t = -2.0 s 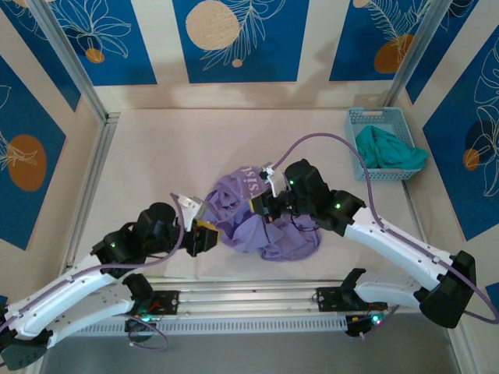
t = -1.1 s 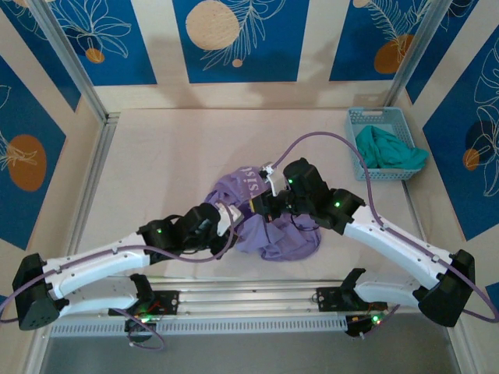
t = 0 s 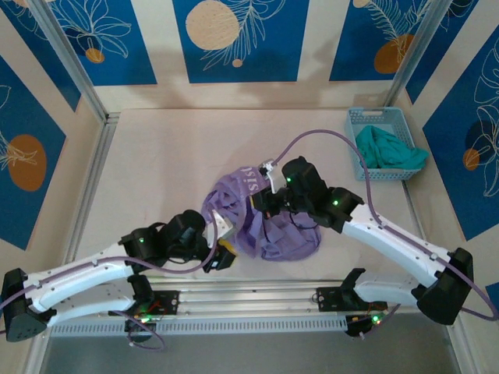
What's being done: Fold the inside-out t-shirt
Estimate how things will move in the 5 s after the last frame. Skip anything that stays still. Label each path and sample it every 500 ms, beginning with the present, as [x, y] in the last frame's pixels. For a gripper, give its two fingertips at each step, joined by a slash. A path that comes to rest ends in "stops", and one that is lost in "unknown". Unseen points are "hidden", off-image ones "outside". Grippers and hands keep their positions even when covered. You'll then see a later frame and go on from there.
purple t-shirt: [261, 217] [260, 217] [260, 217] [262, 216] [264, 216] [264, 215] [259, 213] [258, 213] [249, 193] [239, 168] [246, 176]
robot's left gripper: [232, 249]/[237, 256] [234, 250]/[245, 261] [246, 237]/[263, 248] [251, 233]/[254, 235] [233, 224]/[233, 224] [209, 198]/[209, 198] [187, 195]/[187, 195] [184, 194]/[184, 194] [185, 195]/[185, 195] [174, 140]/[174, 140] [219, 211]/[234, 216]
robot's right gripper: [251, 198]/[252, 198] [242, 190]/[243, 190] [241, 189]/[241, 188] [246, 184]/[246, 184] [261, 175]/[261, 175] [256, 170]/[263, 167] [280, 191]/[291, 190] [270, 206]/[283, 205] [259, 192]/[262, 192] [264, 104]/[264, 104] [285, 198]/[296, 199]

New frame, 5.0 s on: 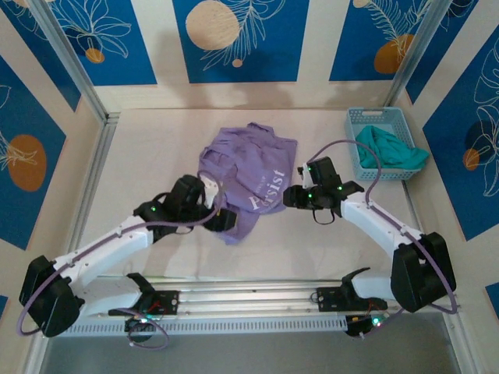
purple t-shirt: [246, 176] [244, 177] [244, 176] [246, 176] [242, 189] [237, 196] [240, 198] [244, 201] [249, 204] stops
robot's left gripper: [220, 212]/[235, 217] [217, 161]/[234, 160] [235, 152]/[243, 151] [236, 149]/[236, 149] [210, 199]/[210, 199] [205, 225]/[205, 225] [207, 224]/[207, 224] [214, 203]/[214, 203] [210, 208]/[227, 215] [243, 204]/[249, 209] [260, 201]/[261, 201]
robot's right gripper: [285, 198]/[296, 199] [268, 159]/[280, 160] [266, 149]/[277, 149] [280, 143]/[280, 143] [306, 202]/[312, 202] [246, 199]/[259, 194] [255, 184]/[256, 184] [282, 168]/[283, 168] [261, 188]/[261, 188] [268, 183]/[268, 183] [277, 201]/[291, 197]

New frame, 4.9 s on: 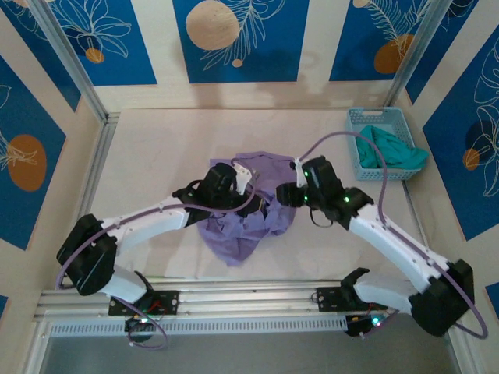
robot's left gripper: [261, 201]/[261, 201] [257, 200]/[258, 200] [235, 191]/[237, 192] [222, 194]/[234, 201] [242, 209]/[249, 216] [250, 199]/[255, 203] [259, 193]/[259, 193] [266, 189]/[266, 189] [264, 187]/[264, 187] [245, 173]/[253, 176] [230, 188]/[242, 192]
robot's right gripper: [279, 191]/[291, 188] [269, 209]/[276, 207] [264, 201]/[264, 201] [263, 200]/[263, 200] [264, 199]/[264, 199] [264, 199]/[264, 199] [265, 182]/[267, 182] [270, 211]/[277, 203] [261, 200]/[261, 200] [268, 192]/[269, 192] [269, 190]/[269, 190]

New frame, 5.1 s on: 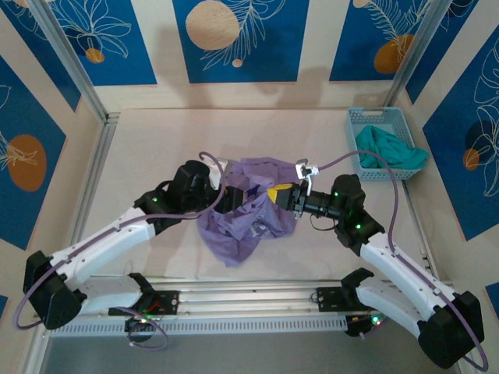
robot's left gripper: [230, 189]/[242, 194] [245, 189]/[245, 189] [239, 196]/[239, 196] [241, 198]/[241, 198] [239, 198]/[239, 198] [205, 189]/[215, 191] [204, 207]/[215, 212] [214, 196]/[224, 204] [224, 197]/[225, 197] [224, 200]/[225, 200] [211, 194]/[211, 194]
robot's right gripper: [269, 190]/[269, 190] [279, 187]/[279, 187] [273, 198]/[276, 195] [267, 204]/[277, 190] [262, 192]/[262, 192] [239, 191]/[239, 190] [230, 185]/[231, 184] [233, 183]/[234, 183] [240, 182]/[240, 182] [252, 176]/[252, 176] [270, 170]/[270, 170]

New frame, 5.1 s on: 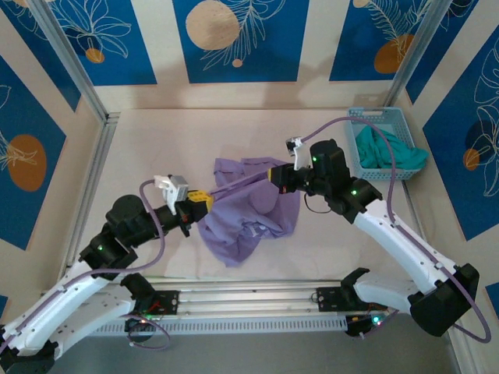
purple t-shirt: [246, 205] [246, 205] [246, 205] [246, 206] [245, 206] [243, 204] [234, 195] [228, 194] [235, 203] [235, 203] [233, 197]
robot's left gripper: [213, 195]/[213, 195] [220, 200]/[220, 200] [222, 199]/[222, 199] [220, 189]/[220, 189] [193, 178]/[193, 178] [189, 182]/[189, 182] [145, 136]/[145, 136] [161, 169]/[161, 169] [165, 177]/[165, 177] stops
robot's right gripper: [269, 171]/[270, 171] [273, 177]/[273, 177] [270, 179]/[271, 179] [283, 174]/[283, 174] [276, 168]/[292, 167] [271, 174]/[277, 173] [311, 129]/[311, 129] [301, 204]/[313, 207] [288, 186]/[302, 185] [296, 188]/[305, 186] [304, 185]/[305, 185]

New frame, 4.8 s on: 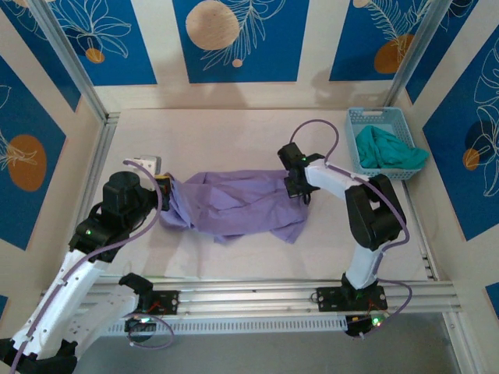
purple t-shirt: [235, 203] [230, 187] [226, 176] [228, 186] [224, 156] [206, 141] [221, 181] [231, 184] [229, 188] stops
robot's left gripper: [166, 177]/[166, 177] [153, 159]/[153, 159] [96, 97]/[96, 97] [79, 76]/[79, 76] [118, 81]/[118, 81] outside [22, 8]/[22, 8] [159, 63]/[162, 63] [166, 98]/[184, 93] [243, 195]/[257, 205] [269, 222]/[277, 235]
robot's right gripper: [303, 188]/[303, 188] [312, 155]/[312, 155] [346, 118]/[346, 118] [365, 117]/[366, 117] [349, 105]/[349, 105] [422, 127]/[423, 127] [421, 97]/[422, 97] [326, 77]/[327, 77] [309, 120]/[319, 120] [308, 212]/[320, 213] [306, 216]/[314, 217]

